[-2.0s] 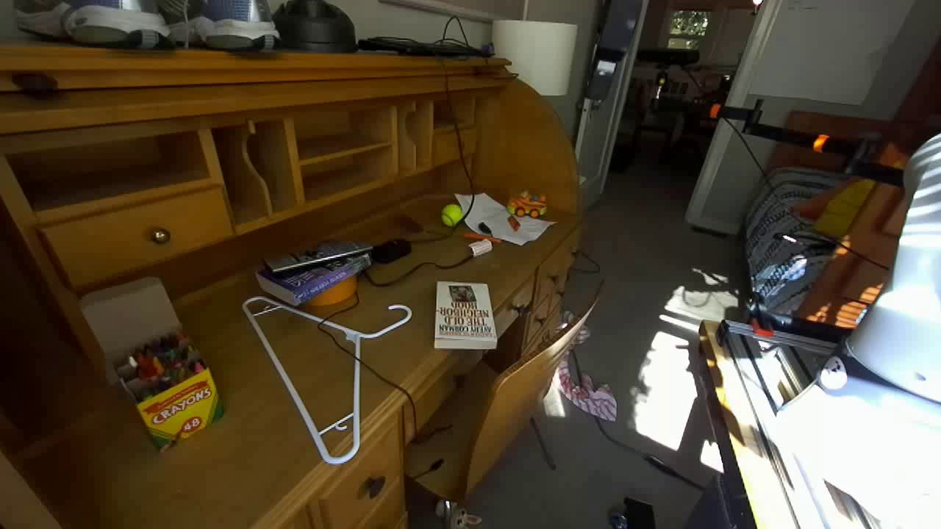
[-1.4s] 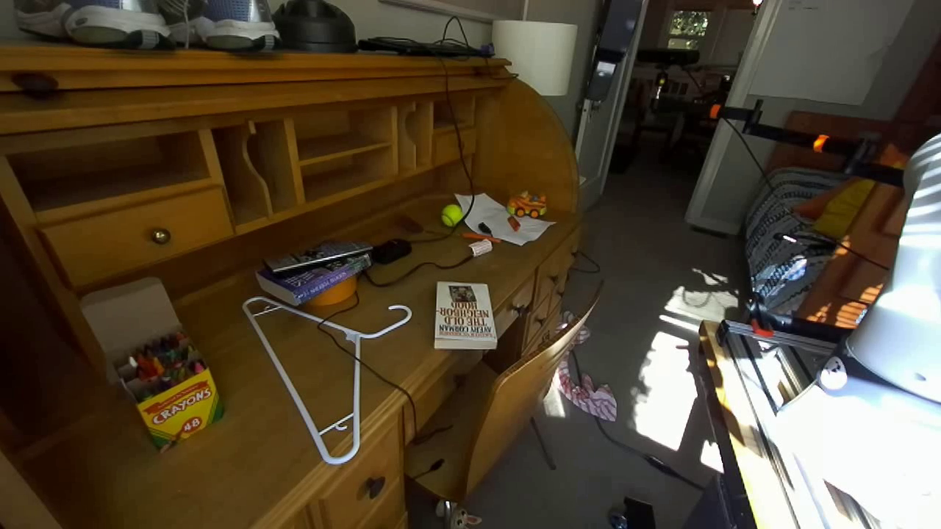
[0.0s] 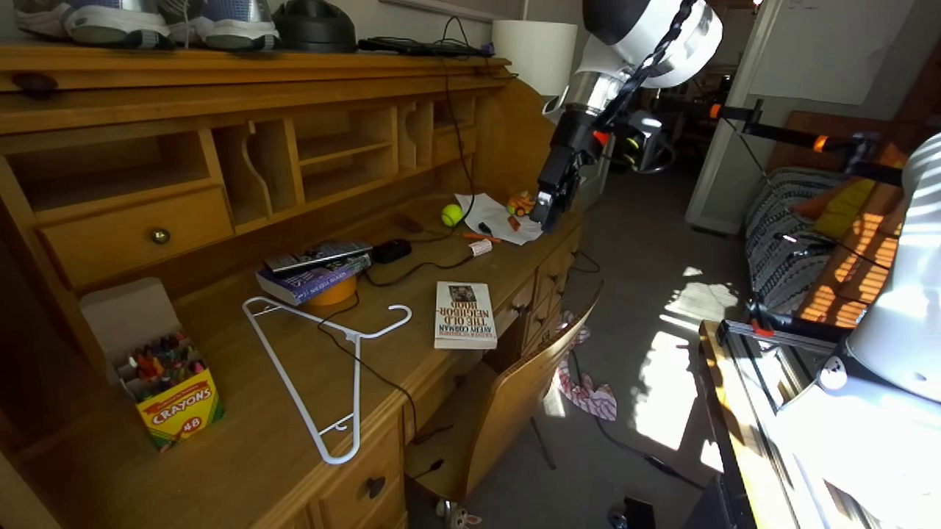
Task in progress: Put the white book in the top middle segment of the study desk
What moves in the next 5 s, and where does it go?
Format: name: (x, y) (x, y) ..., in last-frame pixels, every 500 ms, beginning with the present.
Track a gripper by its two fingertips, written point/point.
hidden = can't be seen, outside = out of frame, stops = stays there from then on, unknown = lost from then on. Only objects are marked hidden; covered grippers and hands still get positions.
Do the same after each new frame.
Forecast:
gripper: (547, 232)/(539, 223) (541, 252)/(531, 246) (529, 258)/(517, 256) (521, 293)/(505, 293) (506, 315)/(488, 314) (491, 323)/(472, 321) (488, 327)/(471, 322) (487, 326)/(473, 320) (480, 321)/(475, 318) (477, 310)/(471, 305) (476, 308)/(468, 302)

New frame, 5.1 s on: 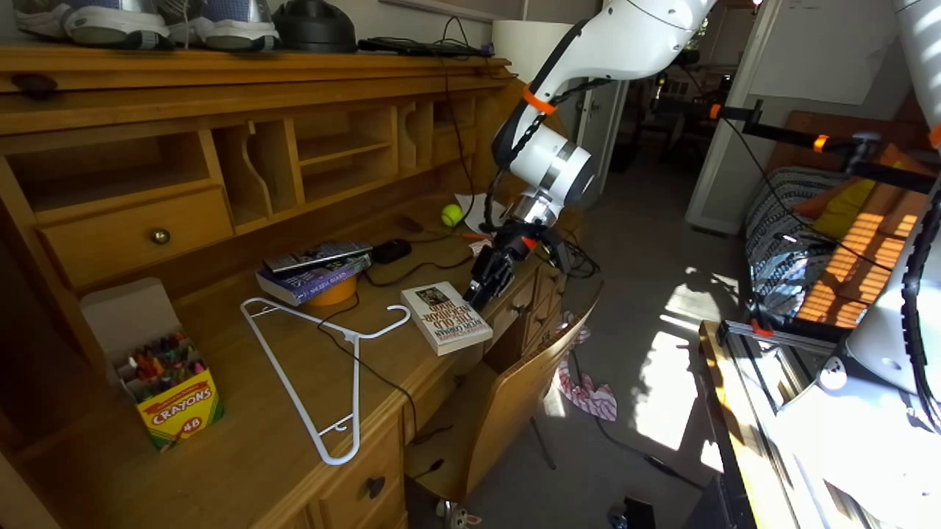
white book: (447, 317) (447, 317) (445, 317) (445, 317) (445, 317) (445, 317) (445, 315) (445, 308) (449, 300) (461, 292) (469, 278)
gripper: (478, 310)/(469, 303) (488, 318)/(476, 309) (482, 327)/(471, 320) (481, 335)/(471, 329) (479, 339)/(468, 331) (475, 344)/(466, 334) (474, 342)/(467, 334) (472, 335)/(469, 330) (475, 310)/(473, 304) (483, 269)/(482, 263) (491, 248)/(491, 242)

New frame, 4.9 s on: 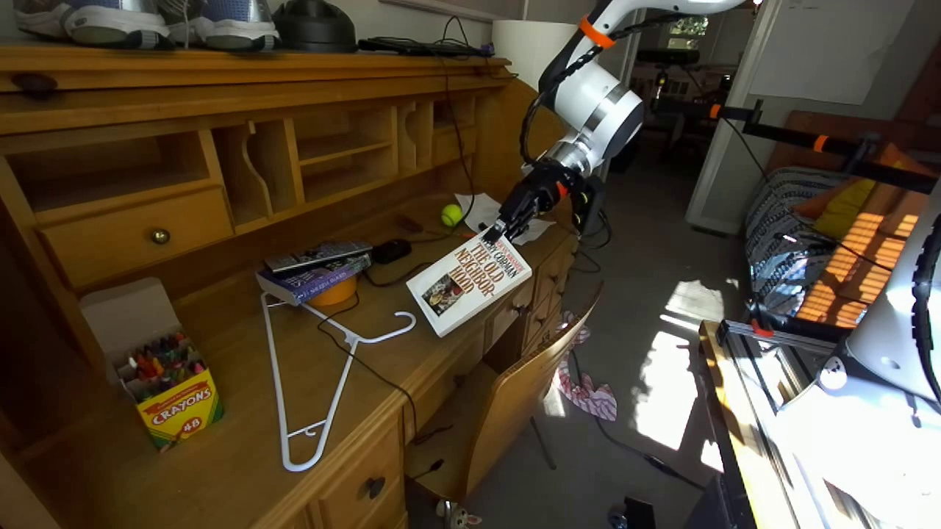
white book: (469, 282) (472, 245) (469, 192) (458, 157) (447, 147) (423, 132) (411, 127) (408, 122) (396, 128) (386, 133) (395, 122)
gripper: (490, 250)/(490, 244) (496, 220)/(497, 212) (499, 176)/(499, 166) (492, 149)/(492, 137) (488, 147)/(488, 135) (457, 130)/(457, 118) (437, 128)/(439, 116) (429, 128)/(430, 117) (435, 132)/(436, 120) (414, 138)/(415, 127) (427, 127)/(429, 116)

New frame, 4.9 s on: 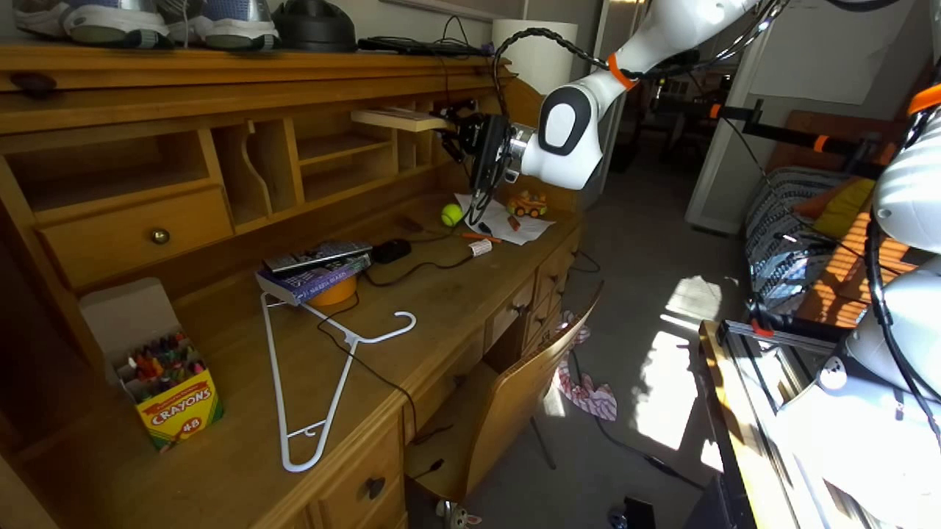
white book: (398, 119) (385, 131) (386, 140) (380, 143) (375, 143) (369, 139) (364, 135) (361, 135) stops
gripper: (428, 126)/(430, 115) (416, 138)/(418, 127) (416, 147)/(417, 136) (409, 150)/(410, 140) (404, 150)/(405, 139) (400, 147)/(400, 136) (394, 140)/(394, 130) (387, 139)/(387, 128) (385, 145)/(384, 126) (390, 157)/(386, 118) (411, 170)/(402, 132)

